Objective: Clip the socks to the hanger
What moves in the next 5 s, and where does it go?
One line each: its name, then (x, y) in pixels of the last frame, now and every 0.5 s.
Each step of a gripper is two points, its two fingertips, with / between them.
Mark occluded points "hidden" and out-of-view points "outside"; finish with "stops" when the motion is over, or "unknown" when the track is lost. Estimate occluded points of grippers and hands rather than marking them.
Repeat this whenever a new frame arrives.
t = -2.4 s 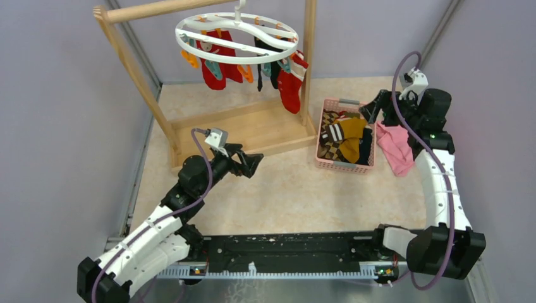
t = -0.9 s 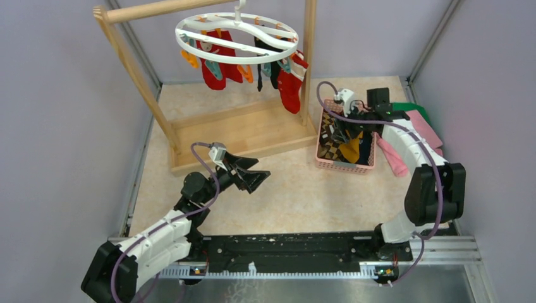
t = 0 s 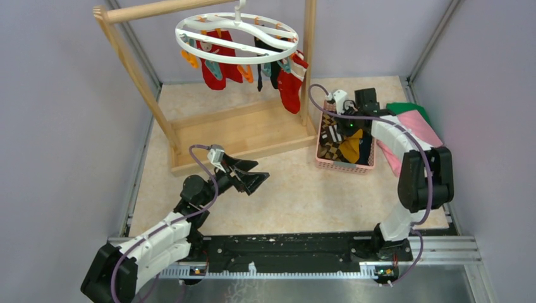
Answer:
robot's left gripper: (258, 162)/(268, 173) (258, 163)/(268, 174) (257, 165)/(267, 175) (259, 165)/(268, 178) (262, 167)/(269, 183) stops
robot's right gripper: (337, 132)/(337, 131) (339, 129)/(349, 121) (348, 130)/(349, 130) (349, 118)/(350, 117) (351, 124)/(352, 124) (354, 129)/(363, 121) (331, 146)/(342, 133) (335, 140)/(339, 137) (339, 137)/(345, 133) (341, 139)/(348, 133) (348, 134)/(352, 131)

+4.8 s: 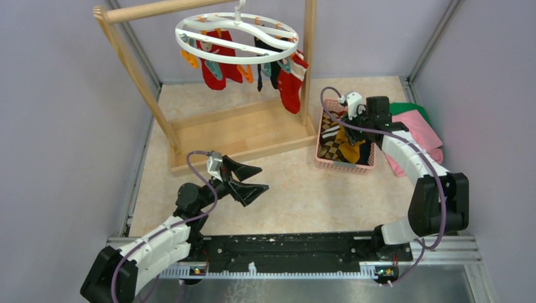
mustard sock with striped cuff: (342, 132) (342, 131) (342, 117) (334, 122) (309, 162) (291, 185) (292, 179) (287, 182) (285, 185) (285, 188) (284, 189)
robot's left gripper: (262, 169)/(268, 185) (262, 169)/(268, 185) (264, 170)/(268, 190) (265, 165)/(267, 191) (267, 159)/(270, 187) (285, 158)/(287, 182) (294, 163)/(295, 178) (292, 170)/(292, 170) (287, 176)/(287, 176) stops
robot's right gripper: (346, 135)/(354, 130) (349, 131)/(350, 131) (360, 96)/(361, 95) (353, 90)/(354, 89) (311, 146)/(311, 145) (300, 164)/(300, 163) (299, 164)/(299, 163) (299, 171)/(296, 156) (299, 171)/(295, 154) (294, 168)/(293, 160) (293, 165)/(293, 163)

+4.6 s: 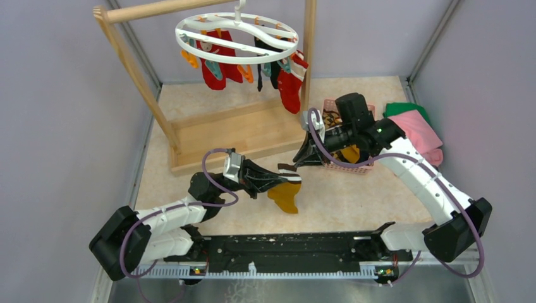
mustard sock with striped cuff: (286, 189) (283, 189) (281, 192) (280, 195) (278, 197) (274, 198) (273, 197) (273, 195) (279, 189) (286, 185) (288, 185)
robot's left gripper: (287, 178)/(287, 178) (287, 179)/(287, 179) (286, 184)/(286, 184) (286, 185)/(286, 185) (283, 183)/(283, 183) (280, 186)/(280, 186) (282, 186)/(282, 186) (281, 186)/(281, 186) (277, 174)/(279, 186) (269, 154)/(279, 183) (283, 159)/(288, 179)
robot's right gripper: (293, 165)/(293, 162) (295, 170)/(293, 160) (293, 176)/(289, 160) (287, 176)/(285, 169) (288, 174)/(287, 173) (296, 192)/(289, 169) (290, 190)/(283, 168) (286, 180)/(285, 178) (290, 169)/(290, 168) (297, 163)/(297, 162) (299, 163)/(299, 162)

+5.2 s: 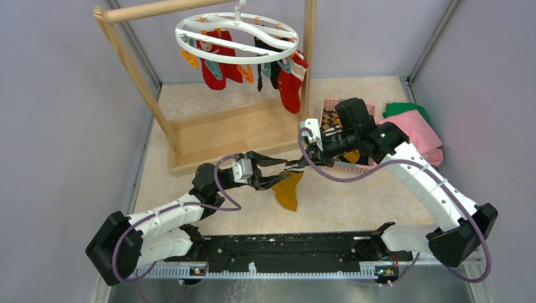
mustard sock with striped cuff: (288, 185) (288, 186) (287, 183) (282, 179) (280, 175) (277, 170) (275, 172) (275, 172) (272, 170) (279, 166) (276, 160)
robot's left gripper: (287, 161)/(290, 175) (290, 163)/(292, 169) (290, 165)/(290, 165) (279, 152)/(279, 152) (279, 151)/(279, 151) (273, 153)/(273, 153) (272, 154)/(272, 154) (271, 154)/(271, 154) (269, 153)/(269, 153) (275, 144)/(275, 144) (277, 144)/(277, 144)
robot's right gripper: (299, 164)/(299, 163) (299, 163)/(299, 162) (307, 161)/(307, 146) (316, 125)/(322, 101) (302, 97)/(314, 74) (284, 85)/(302, 68) (278, 72)/(298, 57) (274, 71)/(293, 59) (294, 83)/(307, 74) (300, 147)/(301, 146) (278, 142)/(278, 142)

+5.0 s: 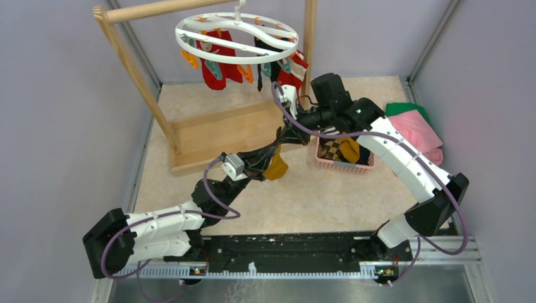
mustard sock with striped cuff: (276, 160) (275, 163) (275, 166) (275, 169) (273, 166) (273, 166) (272, 166) (271, 166) (272, 161) (275, 142) (279, 130)
robot's left gripper: (277, 144)/(277, 144) (281, 152)/(281, 152) (272, 152)/(272, 152) (278, 148)/(278, 148) (272, 146)/(272, 146) (270, 147)/(270, 147) (268, 147)/(268, 147) (267, 147)/(267, 147) (267, 147)/(267, 147) (270, 125)/(270, 125) (277, 111)/(277, 111)
robot's right gripper: (277, 142)/(278, 141) (271, 137)/(271, 134) (289, 123)/(290, 114) (292, 98)/(305, 81) (273, 79)/(292, 67) (277, 68)/(294, 59) (274, 62)/(290, 54) (275, 60)/(290, 53) (277, 59)/(284, 56) (275, 62)/(281, 59) (274, 62)/(280, 60)

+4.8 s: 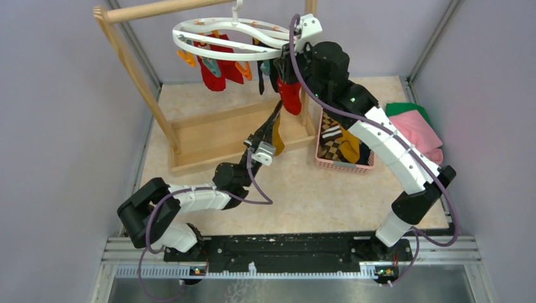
mustard sock with striped cuff: (276, 132) (281, 126) (274, 116) (277, 117) (280, 115) stops
white round clip hanger: (234, 39) (231, 38) (223, 36) stops
robot's left gripper: (275, 114)/(275, 114) (273, 103)/(273, 103) (272, 96)/(272, 96) (274, 97)/(274, 97) (284, 92)/(284, 92) (277, 84)/(277, 84) (277, 84)/(277, 84) (282, 87)/(282, 87) (281, 84)/(281, 84) stops

